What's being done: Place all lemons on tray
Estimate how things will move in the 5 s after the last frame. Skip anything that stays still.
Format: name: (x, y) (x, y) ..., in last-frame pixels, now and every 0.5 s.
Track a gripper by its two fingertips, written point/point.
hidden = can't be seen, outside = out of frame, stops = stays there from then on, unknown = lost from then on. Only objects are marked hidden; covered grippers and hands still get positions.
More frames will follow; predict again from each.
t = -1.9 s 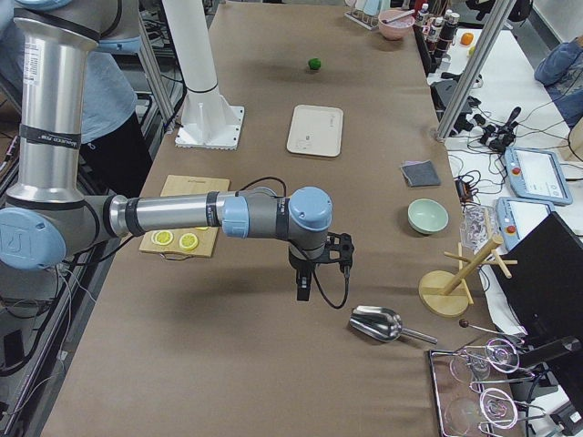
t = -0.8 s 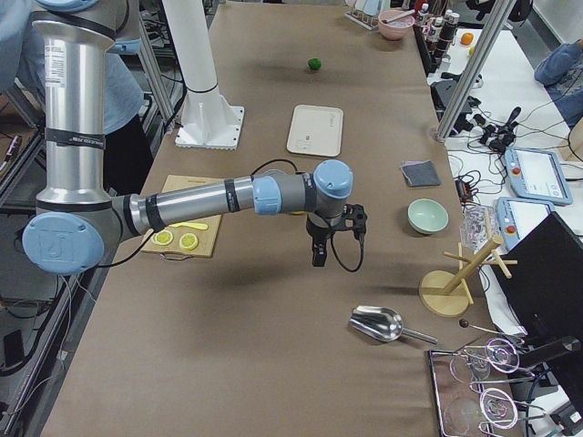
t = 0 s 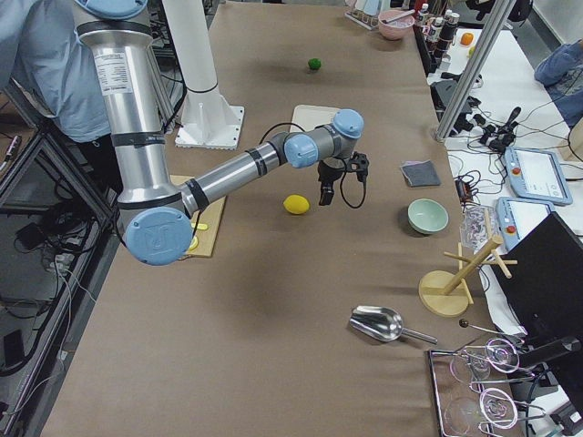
yellow lemon: (296, 204) (296, 204) (296, 204) (295, 204) (295, 204) (296, 202) (298, 196) (299, 191) (302, 176) (305, 158) (311, 143)
robot's left gripper: outside (337, 7)/(337, 16) (339, 26)/(339, 35) (332, 43)/(331, 53) (326, 52)/(325, 61) (323, 57)/(322, 65) (318, 61)/(317, 69) (314, 64)/(313, 71) (312, 64)/(312, 71) (311, 66)/(310, 70) (314, 60)/(313, 64)
robot's right gripper: (320, 181)/(321, 203) (307, 180)/(309, 200) (301, 186)/(302, 206) (300, 193)/(302, 213) (300, 194)/(303, 214) (294, 197)/(297, 214) (293, 198)/(294, 212) (296, 191)/(297, 206) (304, 165)/(307, 179) (304, 143)/(310, 157) (306, 137)/(315, 149)

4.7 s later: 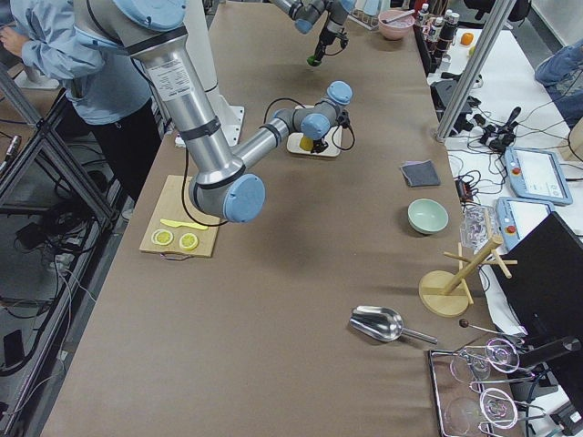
yellow lemon: (309, 143) (313, 142) (316, 142) hidden hidden (294, 136) stops
green lime: (313, 61) (322, 61) (329, 61) (329, 72) (325, 89) (321, 106) (320, 111) (319, 114) stops
robot's left gripper: (311, 63)/(311, 67) (318, 61)/(317, 64) (327, 64)/(326, 68) (325, 74)/(324, 77) (324, 100)/(322, 103) (319, 112)/(317, 115) (318, 112)/(316, 116) (321, 107)/(317, 113) (340, 79)/(337, 84) (357, 35)/(353, 44) (347, 7)/(343, 17)
robot's right gripper: (305, 139)/(312, 152) (306, 139)/(316, 150) (309, 137)/(322, 151) (319, 135)/(333, 151) (329, 144)/(342, 161) (319, 165)/(331, 184) (303, 181)/(314, 202) (300, 197)/(310, 220) (300, 218)/(305, 243) (308, 233)/(312, 259) (317, 236)/(321, 263)

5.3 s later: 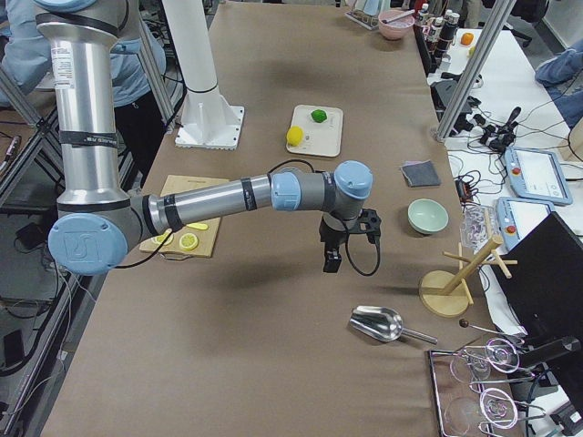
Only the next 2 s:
robot's left gripper: outside/(335, 9) outside stops
robot's right gripper: (324, 243)/(327, 270) (329, 254)/(333, 283) stops

